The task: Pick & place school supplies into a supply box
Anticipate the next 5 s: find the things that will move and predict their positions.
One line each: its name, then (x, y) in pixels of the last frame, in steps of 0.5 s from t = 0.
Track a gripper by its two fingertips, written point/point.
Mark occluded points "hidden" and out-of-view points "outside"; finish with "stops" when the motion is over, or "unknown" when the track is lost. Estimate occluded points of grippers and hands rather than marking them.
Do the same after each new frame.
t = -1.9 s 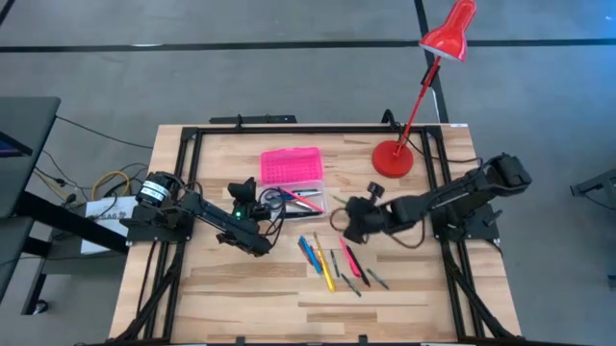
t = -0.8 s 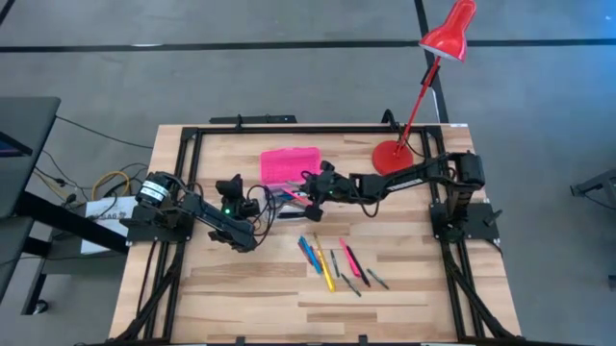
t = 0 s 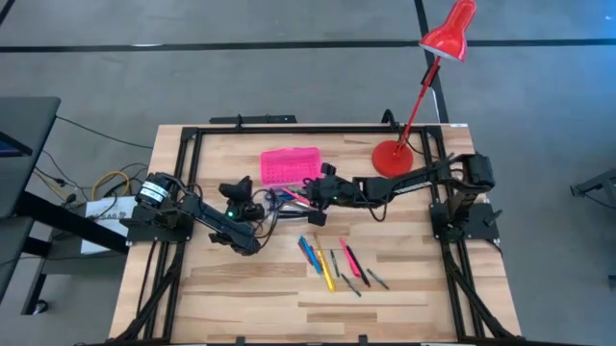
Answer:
robot's left gripper: (249, 177)/(251, 180) (269, 186)/(271, 189) (287, 183)/(290, 188) (339, 250)/(335, 257) (314, 227)/(310, 233) (310, 240)/(305, 246) (304, 249)/(300, 255) stops
robot's right gripper: (301, 194)/(303, 189) (325, 185)/(327, 180) (344, 185)/(346, 179) (354, 188)/(357, 181) (370, 199)/(373, 193) (376, 218)/(378, 212) (380, 233)/(382, 227) stops

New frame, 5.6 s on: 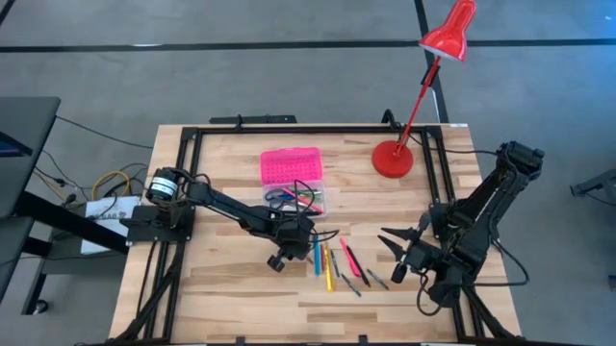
brownish crayon: (303, 253) (297, 249) hidden hidden hidden hidden hidden (292, 204) stops
robot's left gripper: (302, 249)/(300, 252) (290, 247)/(289, 248) (284, 246)/(284, 247) (282, 226)/(281, 227) (283, 199)/(283, 200) (281, 190)/(280, 198) (285, 212)/(282, 220) (271, 217)/(269, 226) (263, 214)/(262, 223) stops
robot's right gripper: (378, 235)/(381, 229) (378, 235)/(381, 229) (378, 235)/(381, 230) (377, 238)/(380, 232) (377, 238)/(380, 232) (377, 238)/(380, 232) (365, 242)/(367, 236) (364, 257)/(366, 251) (369, 269)/(371, 265) (374, 281)/(376, 276) (378, 282)/(380, 277)

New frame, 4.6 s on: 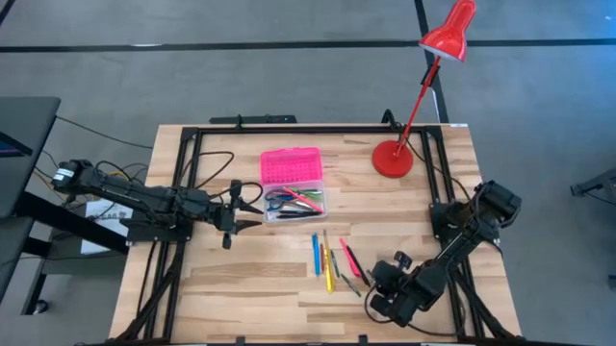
gray-teal crayon: (377, 279) (378, 279) hidden hidden hidden (357, 222) hidden hidden hidden hidden hidden
robot's left gripper: (264, 213)/(263, 222) (265, 213)/(263, 222) (264, 213)/(263, 222) (264, 212)/(263, 221) (264, 212)/(263, 221) (264, 210)/(263, 219) (260, 193)/(261, 202) (258, 187)/(260, 195) (258, 187)/(260, 195) (258, 189)/(260, 197) (262, 210)/(261, 218)
robot's right gripper: (375, 282)/(377, 277) (380, 279)/(383, 275) (388, 276)/(388, 276) (393, 268)/(393, 268) (379, 244)/(379, 244) (343, 208)/(343, 208) (310, 191)/(310, 191) (303, 193)/(303, 192) (300, 195)/(300, 195) (295, 198)/(296, 195) (307, 201)/(309, 193)

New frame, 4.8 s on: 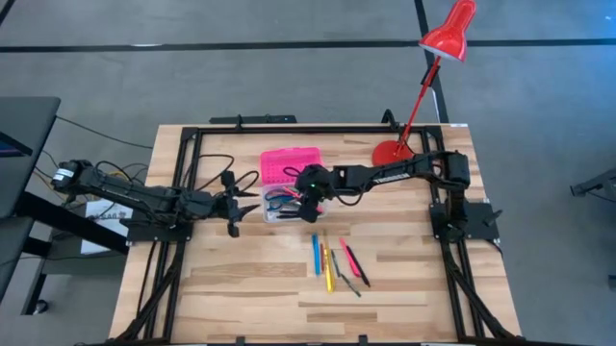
robot's left gripper: (260, 195)/(261, 204) (265, 222)/(262, 230) (278, 233)/(275, 241) (298, 250)/(294, 258) (317, 257)/(311, 262) (320, 252)/(313, 256) (319, 247)/(313, 252) (317, 245)/(311, 250) (307, 249)/(303, 253) (295, 249)/(292, 253) (291, 248)/(287, 254)
robot's right gripper: (297, 200)/(300, 193) (309, 210)/(310, 202) (316, 215)/(316, 207) (339, 237)/(338, 229) (359, 257)/(358, 248) (365, 264)/(364, 255) stops

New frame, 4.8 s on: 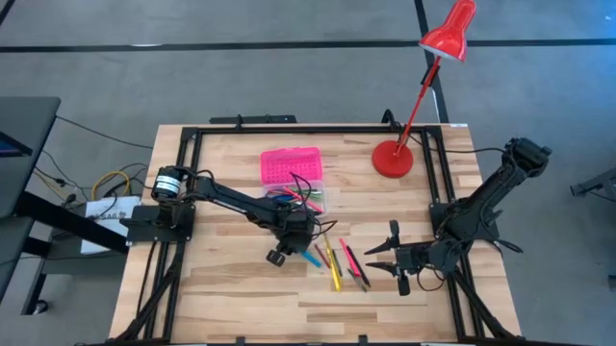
blue marker: (305, 254) (302, 253) (301, 253) (301, 253) (301, 254) (301, 253) (295, 250) (295, 238) (297, 207) (293, 193) (291, 197)
robot's left gripper: (293, 249)/(289, 254) (286, 247)/(284, 252) (287, 249)/(281, 257) (299, 250)/(292, 261) (301, 251)/(295, 261) (299, 252)/(297, 256) (295, 249)/(293, 252) (294, 240)/(292, 243) (299, 204)/(299, 208) (291, 191)/(291, 195) (290, 189)/(290, 198)
robot's right gripper: (365, 264)/(364, 255) (365, 264)/(364, 255) (365, 264)/(364, 255) (365, 264)/(364, 255) (365, 264)/(364, 255) (365, 264)/(364, 255) (365, 264)/(364, 255) (365, 264)/(364, 255) (365, 264)/(364, 255) (365, 263)/(364, 254) (360, 251)/(360, 242)

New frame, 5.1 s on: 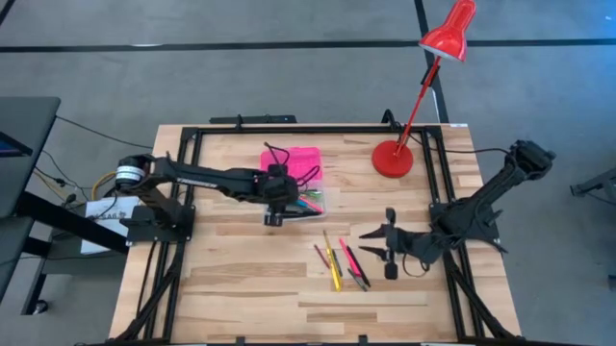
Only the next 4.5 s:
robot's left gripper: (289, 193)/(288, 202) (282, 230)/(279, 238) (276, 234)/(274, 243) (275, 229)/(273, 237) (275, 228)/(274, 236) (275, 228)/(274, 236) (275, 228)/(273, 236) (275, 228)/(273, 236) (272, 229)/(270, 238) (271, 221)/(270, 230)
robot's right gripper: (359, 247)/(359, 238) (357, 254)/(358, 247) (352, 271)/(354, 264) (355, 267)/(359, 261) (356, 265)/(359, 259) (359, 264)/(363, 258) (369, 261)/(372, 257) (371, 261)/(372, 259) (371, 258)/(371, 257) (368, 255)/(368, 254)

